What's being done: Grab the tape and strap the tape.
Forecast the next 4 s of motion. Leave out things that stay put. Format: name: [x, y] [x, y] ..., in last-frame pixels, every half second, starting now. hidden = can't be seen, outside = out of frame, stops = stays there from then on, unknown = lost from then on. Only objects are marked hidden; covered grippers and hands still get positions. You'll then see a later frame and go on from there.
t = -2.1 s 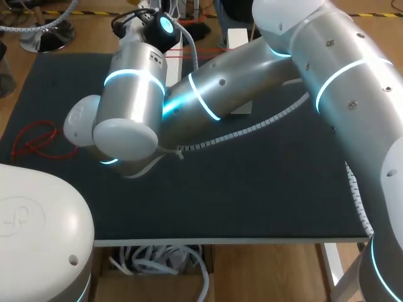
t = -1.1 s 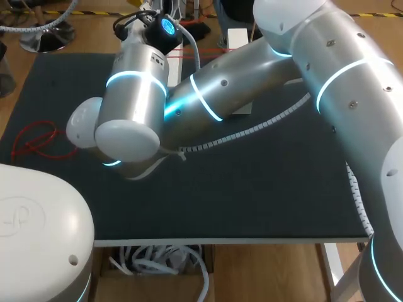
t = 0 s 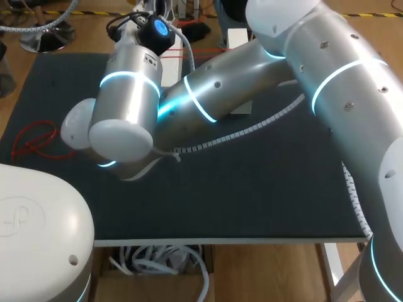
robot's left gripper: outside outside outside outside outside outside outside outside [106, 39]

